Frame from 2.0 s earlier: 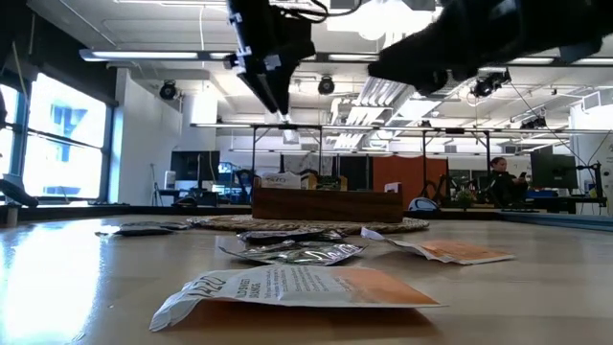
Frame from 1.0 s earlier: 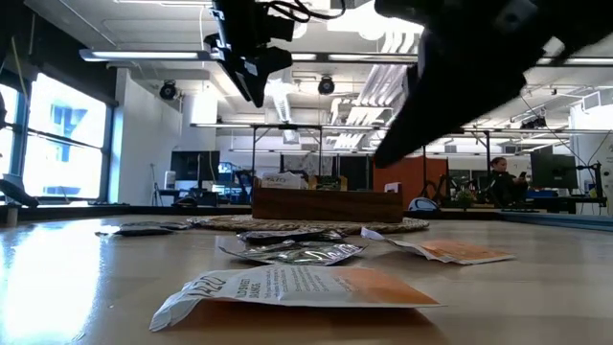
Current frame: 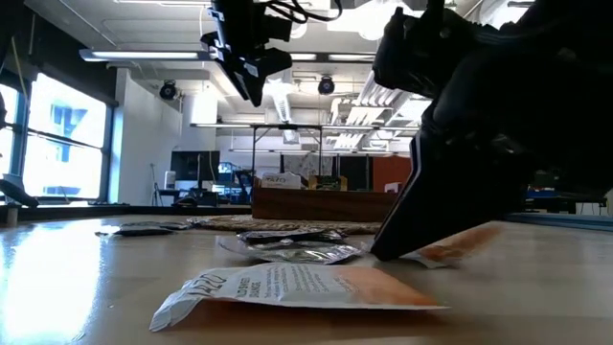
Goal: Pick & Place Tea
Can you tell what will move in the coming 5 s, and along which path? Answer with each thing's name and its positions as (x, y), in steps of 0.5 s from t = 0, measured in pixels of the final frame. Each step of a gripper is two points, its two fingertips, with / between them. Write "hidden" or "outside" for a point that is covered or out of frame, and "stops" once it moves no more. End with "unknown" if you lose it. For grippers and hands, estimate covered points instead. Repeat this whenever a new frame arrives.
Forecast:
orange and white tea packet: (436, 245) (433, 246) (410, 240) (417, 239) (415, 239) (412, 238) (387, 219) (331, 174) (295, 156) (292, 175) (295, 172)
robot's left gripper: (250, 99)/(259, 105) (248, 99)/(257, 105) (242, 94)/(251, 100) (230, 72)/(239, 77) (231, 80)/(240, 85) (231, 80)/(239, 85) (216, 73)/(223, 79) (193, 25)/(202, 25) stops
robot's right gripper: (384, 251)/(385, 241) (417, 274)/(414, 266) (433, 227)/(432, 227) (410, 200)/(410, 200) (436, 223)/(420, 210) (431, 257)/(410, 228) (411, 249)/(410, 248) (328, 127)/(328, 127) (296, 133)/(296, 133) (294, 163)/(294, 163) (296, 157)/(296, 157)

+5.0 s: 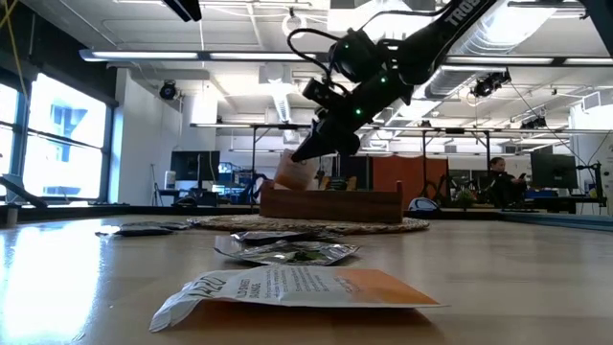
orange and white tea packet: (295, 172) (303, 172) (306, 178) (308, 184) (308, 187) (308, 188) (304, 188) (298, 188) stops
robot's left gripper: (192, 21)/(201, 20) (192, 19)/(202, 19) (192, 19)/(203, 18) (193, 19)/(204, 18) (193, 19)/(204, 18) (193, 19)/(203, 18) (193, 19)/(203, 18) (193, 19)/(203, 18) (193, 19)/(203, 18) (194, 32)/(206, 31) (176, 95)/(190, 96)
robot's right gripper: (296, 157)/(296, 157) (304, 156)/(304, 156) (309, 162)/(309, 162) (307, 160)/(310, 161) (330, 171)/(333, 170) (331, 178)/(331, 178) (331, 194)/(331, 194) (318, 185)/(318, 185) (315, 186)/(315, 186) (320, 120)/(320, 120) (376, 72)/(376, 72)

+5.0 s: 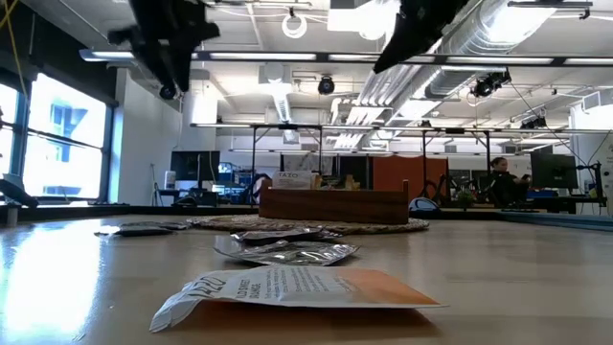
orange and white tea packet: (299, 290) (299, 290) (299, 290) (299, 290) (299, 290) (298, 289) (294, 283) (288, 287) (283, 285) (263, 279) (264, 283)
robot's left gripper: (176, 95)/(190, 96) (233, 147)/(243, 142) (261, 152)/(268, 142) (261, 150)/(259, 118) (214, 178)/(223, 134) (153, 252)/(172, 189) (198, 296)/(238, 250) (172, 185)/(206, 145) (191, 279)/(239, 253) (176, 263)/(220, 244) (178, 275)/(208, 264)
robot's right gripper: (376, 72)/(376, 72) (408, 134)/(408, 134) (407, 147)/(407, 147) (402, 133)/(402, 133) (418, 47)/(418, 47) (423, 178)/(423, 178) (407, 297)/(407, 297) (408, 293)/(408, 293) (414, 295)/(414, 295) (409, 292)/(409, 292) (403, 287)/(403, 287)

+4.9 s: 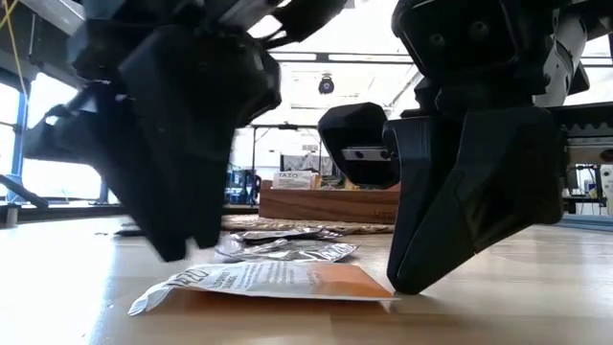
orange and white tea packet: (266, 283) (255, 286) (244, 289) (250, 293) (276, 295) (278, 294) (272, 293) (254, 293) (236, 293) (253, 245) (265, 122)
robot's left gripper: (174, 262)/(204, 250) (141, 283)/(168, 273) (138, 240)/(166, 228) (141, 261)/(169, 252) (143, 292)/(176, 279) (162, 295)/(197, 279) (175, 292)/(209, 278) (199, 287)/(227, 275) (216, 280)/(217, 280) (246, 236)/(246, 236) (269, 107)/(269, 107)
robot's right gripper: (404, 288)/(404, 288) (402, 286)/(402, 286) (401, 286)/(401, 286) (401, 286)/(401, 286) (394, 277)/(394, 277) (380, 258)/(380, 258) (368, 287)/(367, 286) (359, 306)/(359, 306) (364, 311)/(364, 311) (384, 246)/(383, 246) (491, 189)/(491, 189)

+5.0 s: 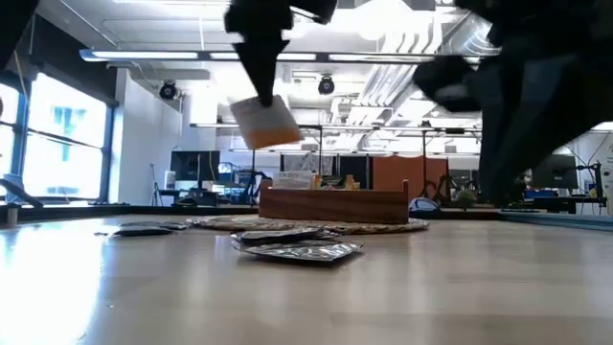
orange and white tea packet: (265, 122) (296, 153) (299, 165) (302, 177) (304, 183) (305, 178) stops
wooden tea box: (334, 205) (334, 205) (339, 205) (345, 205) stops
robot's left gripper: (269, 107)/(269, 107) (299, 137)/(299, 137) (291, 151)/(291, 151) (308, 167)/(308, 168) (309, 165)/(306, 172) (298, 145)/(300, 153) (235, 101)/(242, 109) (225, 180)/(230, 182) (229, 191)/(224, 188) (220, 237)/(216, 242) (236, 230)/(235, 234)
robot's right gripper: (491, 189)/(491, 189) (515, 136)/(515, 136) (505, 107)/(505, 108) (487, 106)/(487, 106) (481, 108)/(481, 108) (469, 82)/(469, 82) (446, 73)/(446, 73) (435, 70)/(431, 76) (366, 130)/(366, 139) (324, 189)/(330, 195) (296, 217)/(303, 225)

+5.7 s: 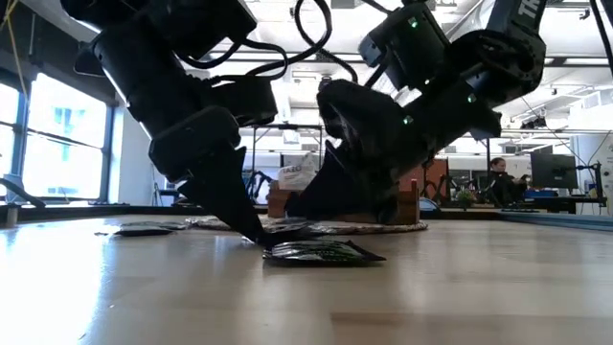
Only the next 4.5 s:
dark green foil tea packet: (286, 231) (298, 218) (301, 221) (338, 156) (386, 159) (392, 179) (397, 170) (402, 162) (403, 179) (401, 191)
silver foil tea packet: (304, 234) (306, 234) (314, 235) (332, 234) (332, 234) (335, 234) (342, 235) (349, 236) stops
wooden tea box: (343, 205) (343, 205) (343, 205) (343, 205) (343, 205) (344, 205) (348, 205) (352, 205) (354, 205) (357, 205)
round woven mat: (307, 224) (307, 224) (307, 224) (307, 224) (307, 224) (308, 224) (312, 224) (316, 224) stops
robot's left gripper: (256, 240)/(259, 245) (262, 234)/(266, 240) (277, 196)/(284, 195) (259, 187)/(266, 188) (258, 186)/(265, 188) (258, 183)/(266, 186) stops
robot's right gripper: (291, 215)/(292, 215) (304, 190)/(304, 190) (310, 198)/(310, 198) (336, 126)/(336, 126) (377, 137)/(377, 137) (383, 163)/(383, 163) (386, 158)/(386, 158) (394, 141)/(394, 141) (394, 166)/(394, 166) (400, 160)/(398, 158)

